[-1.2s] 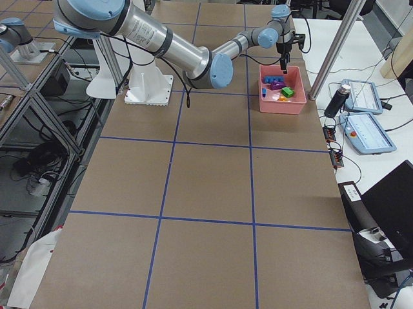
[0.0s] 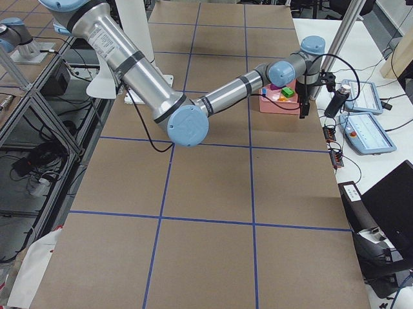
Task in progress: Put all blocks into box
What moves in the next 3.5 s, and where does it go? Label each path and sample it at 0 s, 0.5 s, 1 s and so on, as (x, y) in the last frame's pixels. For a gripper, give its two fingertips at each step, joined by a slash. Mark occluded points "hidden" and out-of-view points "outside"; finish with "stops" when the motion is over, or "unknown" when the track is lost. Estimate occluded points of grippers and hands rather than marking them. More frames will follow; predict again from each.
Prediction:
robot's right gripper: (299, 104)/(302, 119) (287, 157)/(293, 176) (247, 199)/(251, 222) (226, 206)/(226, 229) (226, 203)/(226, 226) (227, 202)/(227, 225) (228, 201)/(228, 223) (231, 196)/(232, 219)

